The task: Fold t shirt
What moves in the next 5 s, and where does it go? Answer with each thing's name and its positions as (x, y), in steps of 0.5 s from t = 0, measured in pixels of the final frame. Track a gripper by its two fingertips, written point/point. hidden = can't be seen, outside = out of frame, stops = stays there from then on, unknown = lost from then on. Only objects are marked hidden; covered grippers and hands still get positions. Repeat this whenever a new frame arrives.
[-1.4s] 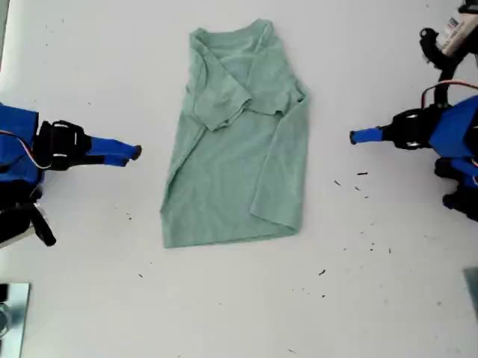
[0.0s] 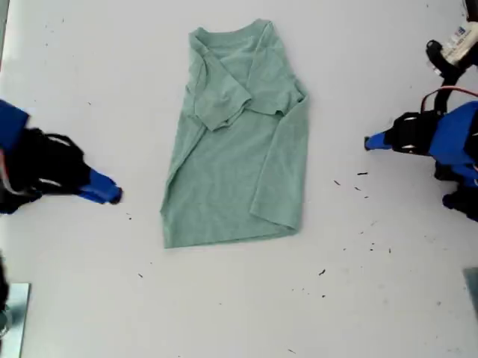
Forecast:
green t-shirt: (238, 145) (235, 145) (231, 145) (234, 136) (235, 131) (232, 130) (232, 130) (232, 130) (232, 130) (232, 130) (236, 131)
robot's left gripper: (111, 199)/(114, 199) (142, 208)/(170, 211) (157, 210)/(162, 211) (160, 192)/(160, 192) (246, 208)/(260, 213) (197, 163)/(217, 165) (122, 178)/(122, 178) (134, 179)/(152, 177) (187, 197)/(210, 203) (196, 226)/(213, 232) (219, 239)/(220, 240)
robot's right gripper: (371, 145)/(370, 144) (371, 145)/(369, 145) (370, 148)/(369, 147) (370, 148)/(368, 148) (370, 150)/(368, 150) (369, 153)/(366, 152) (369, 152)/(368, 152) (355, 160)/(334, 161) (280, 189)/(249, 198) (257, 209)/(231, 219) (255, 225)/(253, 226)

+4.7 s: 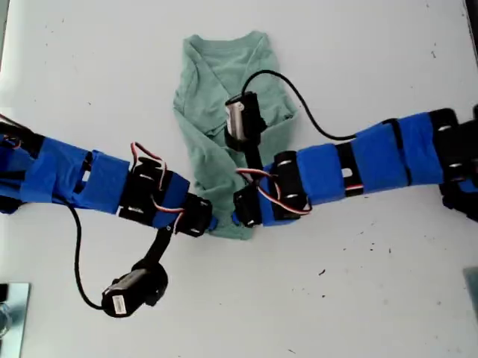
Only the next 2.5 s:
green t-shirt: (232, 130) (238, 132) (245, 135) (251, 137) stops
robot's left gripper: (203, 228)/(208, 230) (224, 268)/(225, 269) (226, 234)/(227, 235) (221, 130)/(243, 131) (135, 115)/(147, 108) (128, 175)/(133, 172)
robot's right gripper: (254, 212)/(244, 216) (265, 249)/(263, 250) (266, 201)/(264, 202) (286, 96)/(261, 100) (378, 83)/(357, 74) (377, 130)/(358, 125)

